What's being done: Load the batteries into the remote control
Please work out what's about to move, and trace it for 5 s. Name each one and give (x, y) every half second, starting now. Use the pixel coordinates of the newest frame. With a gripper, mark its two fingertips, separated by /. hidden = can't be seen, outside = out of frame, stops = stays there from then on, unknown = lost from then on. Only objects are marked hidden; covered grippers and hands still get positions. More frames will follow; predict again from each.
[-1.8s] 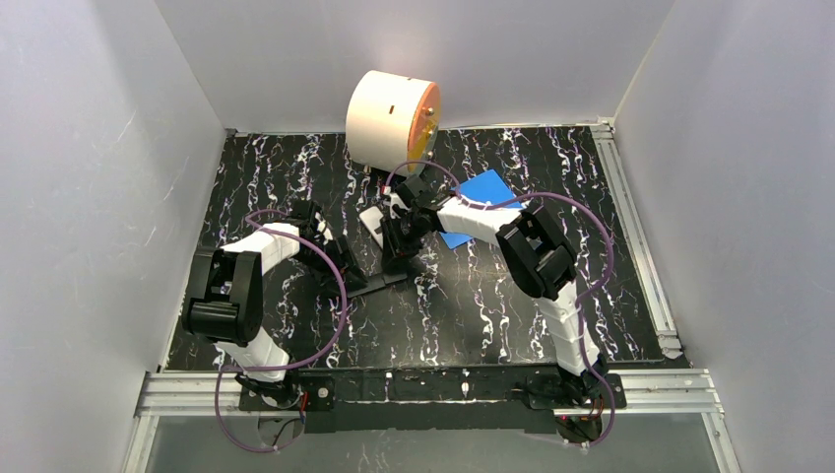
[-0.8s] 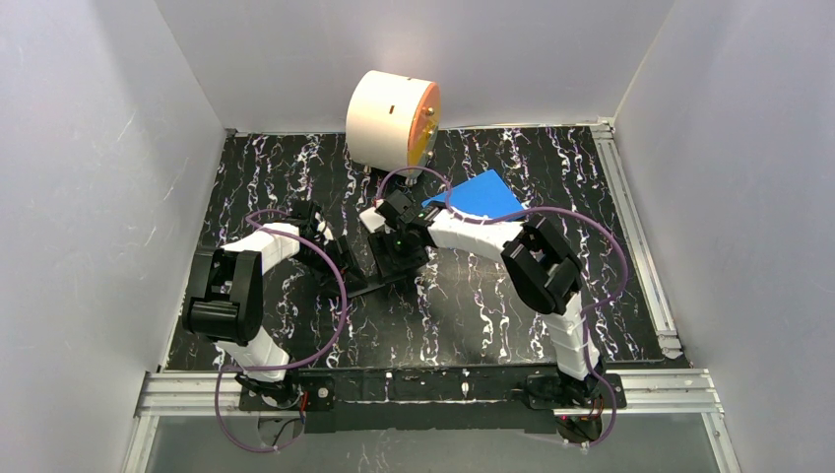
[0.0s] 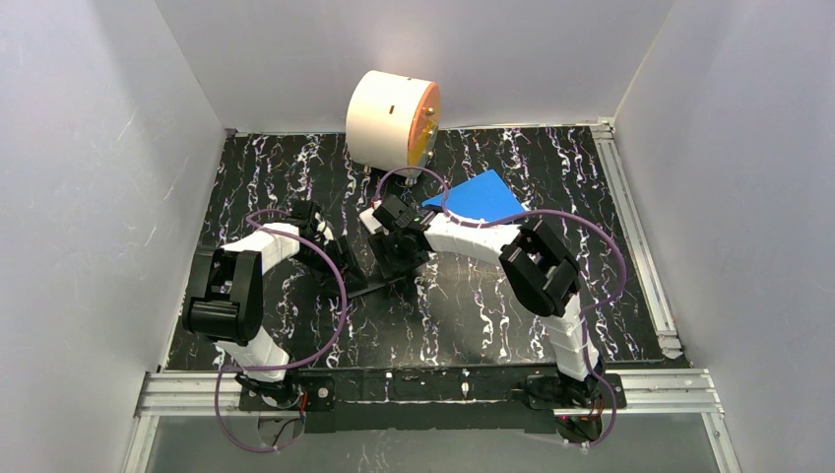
robot's left gripper: (349, 294)/(366, 281) (349, 294)/(366, 282) (348, 295)/(366, 281) (346, 295)/(365, 281) (346, 295)/(365, 281) (335, 294)/(360, 278) stops
robot's right gripper: (383, 278)/(408, 268) (386, 274)/(411, 267) (381, 266)/(404, 263) (387, 268)/(403, 264) (396, 281)/(410, 275) (387, 274)/(408, 257) (384, 288)/(393, 267) (386, 294)/(392, 274) (384, 287)/(395, 268) (387, 294)/(399, 279) (381, 293)/(392, 281)

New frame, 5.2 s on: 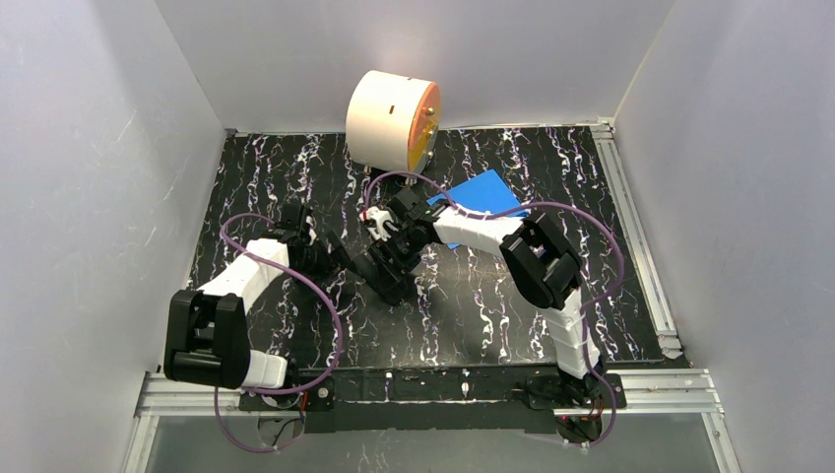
robot's left gripper: (334, 296)/(358, 273) (329, 293)/(355, 269) (320, 293)/(345, 267) (318, 295)/(343, 268) (319, 294)/(344, 267) (324, 296)/(347, 269) (337, 293)/(357, 265) (333, 284)/(354, 258) (335, 248)/(354, 229) (351, 235)/(360, 225) (361, 244)/(368, 236)
robot's right gripper: (381, 291)/(394, 279) (383, 300)/(403, 282) (383, 298)/(398, 282) (385, 297)/(398, 283) (384, 299)/(395, 287) (384, 297)/(395, 286) (382, 294)/(393, 283) (385, 296)/(402, 278) (397, 264)/(414, 256) (410, 298)/(416, 295) (402, 297)/(408, 294)

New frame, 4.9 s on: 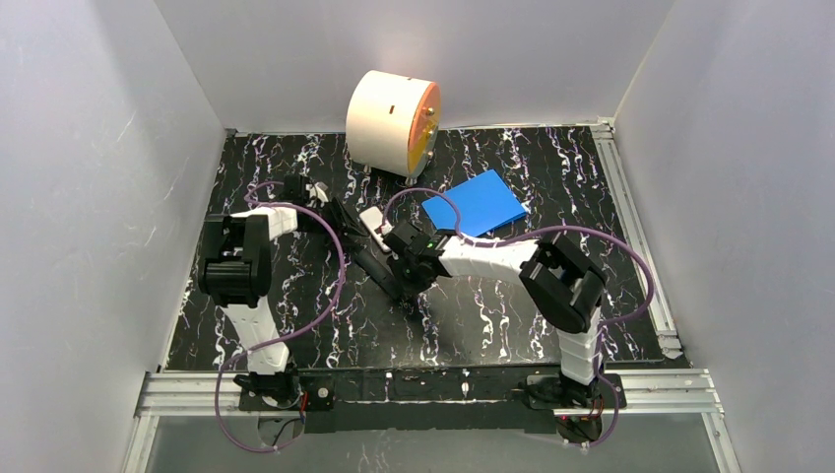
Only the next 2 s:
robot's left gripper: (359, 242)/(366, 234) (367, 248)/(373, 242) (363, 248)/(371, 240) (326, 223)/(353, 206) (262, 256)/(297, 236)
robot's right gripper: (403, 297)/(409, 294) (401, 296)/(407, 293) (402, 295)/(415, 290) (438, 256)/(475, 244) (539, 221)/(587, 228)

